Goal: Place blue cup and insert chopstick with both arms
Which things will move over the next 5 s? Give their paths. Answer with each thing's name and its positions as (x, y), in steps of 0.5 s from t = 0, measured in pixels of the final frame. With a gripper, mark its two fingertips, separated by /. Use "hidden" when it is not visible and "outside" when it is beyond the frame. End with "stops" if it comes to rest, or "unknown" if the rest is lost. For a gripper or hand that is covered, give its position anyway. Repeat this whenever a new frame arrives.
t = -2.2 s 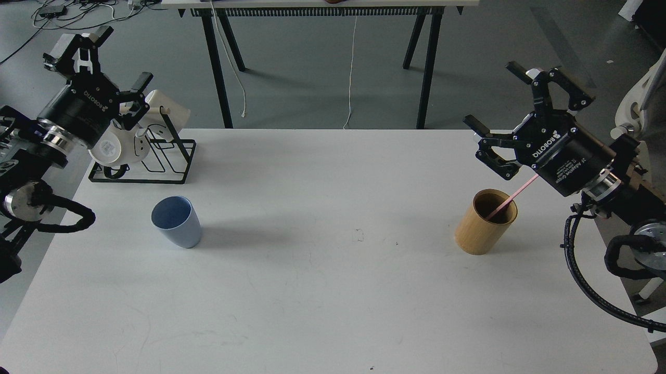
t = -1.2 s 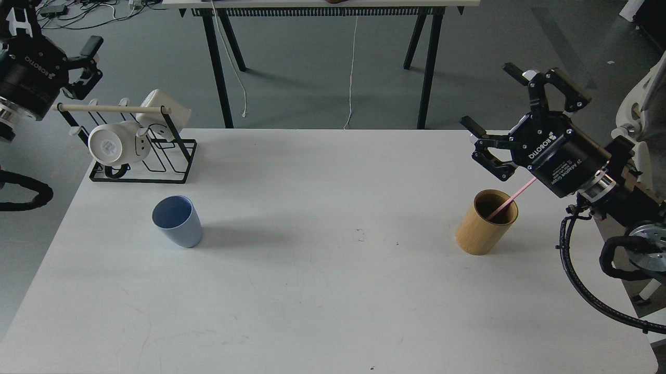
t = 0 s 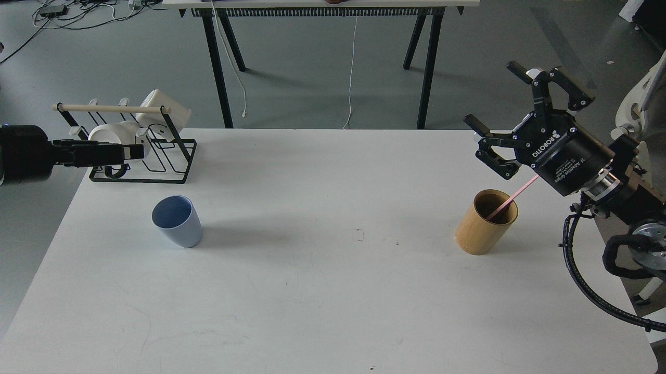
blue cup: (177, 221) (177, 221) (177, 221) (176, 222) (174, 226) (205, 206) (286, 200) (360, 218) (328, 207) (336, 216) (338, 222)
robot's left gripper: (141, 145)/(110, 145) (153, 191)/(119, 183) (160, 203)/(126, 198) (168, 219)/(137, 216) (162, 223)/(146, 221) (160, 211)/(160, 211) (307, 159)/(307, 159) (350, 205)/(350, 205) (321, 193)/(320, 193) (326, 204)/(326, 203) (334, 212)/(324, 203)
robot's right gripper: (505, 61)/(465, 111) (505, 69)/(468, 118) (506, 68)/(468, 117) (508, 72)/(471, 121) (508, 78)/(472, 126) (509, 78)/(472, 126) (544, 53)/(503, 101) (555, 52)/(514, 99) (558, 54)/(517, 101) stops

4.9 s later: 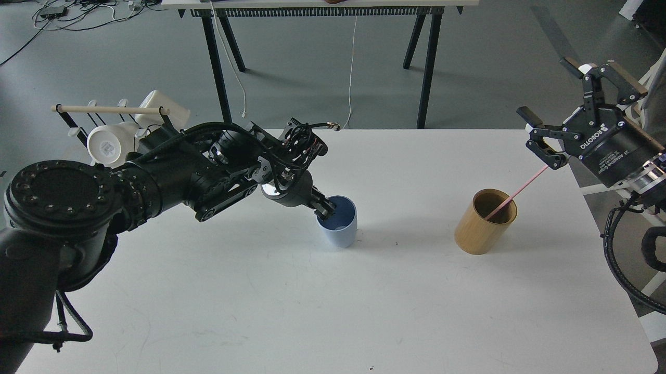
pink chopstick: (508, 201) (508, 201) (508, 201) (508, 201) (508, 201) (508, 201) (506, 200) (504, 198) (529, 186) (493, 142) (395, 137)
robot's left gripper: (331, 209)/(325, 204) (360, 200)/(332, 181) (373, 144)/(349, 160) (250, 23)/(273, 67) (230, 44)/(255, 85) (229, 50)/(254, 90) (231, 53)/(255, 92) (231, 55)/(255, 94) (229, 54)/(254, 94) (232, 59)/(257, 98) (230, 63)/(254, 102)
robot's right gripper: (559, 56)/(519, 102) (559, 56)/(518, 102) outside/(593, 43) (619, 62)/(632, 86) (553, 146)/(571, 162) (520, 174)/(533, 184) (510, 173)/(516, 178) (508, 176)/(509, 176) (542, 164)/(542, 164) (547, 91)/(547, 91) (375, 102)/(375, 102)

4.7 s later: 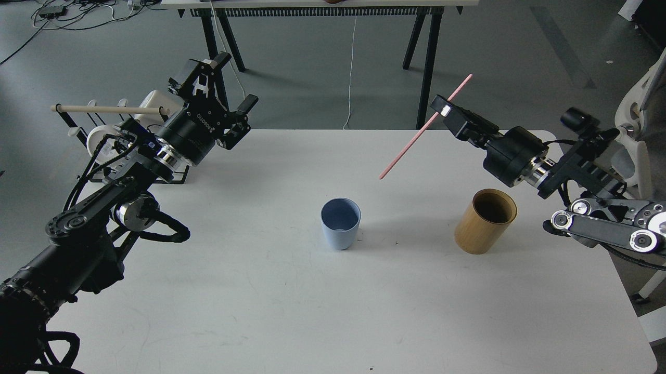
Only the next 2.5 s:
pink chopstick: (426, 127) (365, 147) (346, 162) (343, 186) (346, 191) (349, 197)
robot's left gripper: (231, 60)/(256, 99) (230, 66)/(254, 105) (227, 69)/(251, 107) (225, 73)/(249, 111) (223, 71)/(248, 109) (163, 44)/(193, 83)
robot's right gripper: (446, 95)/(446, 95) (356, 113)/(356, 113) (345, 136)/(345, 136) (329, 144)/(356, 133) (383, 60)/(402, 78) (497, 18)/(469, 66)

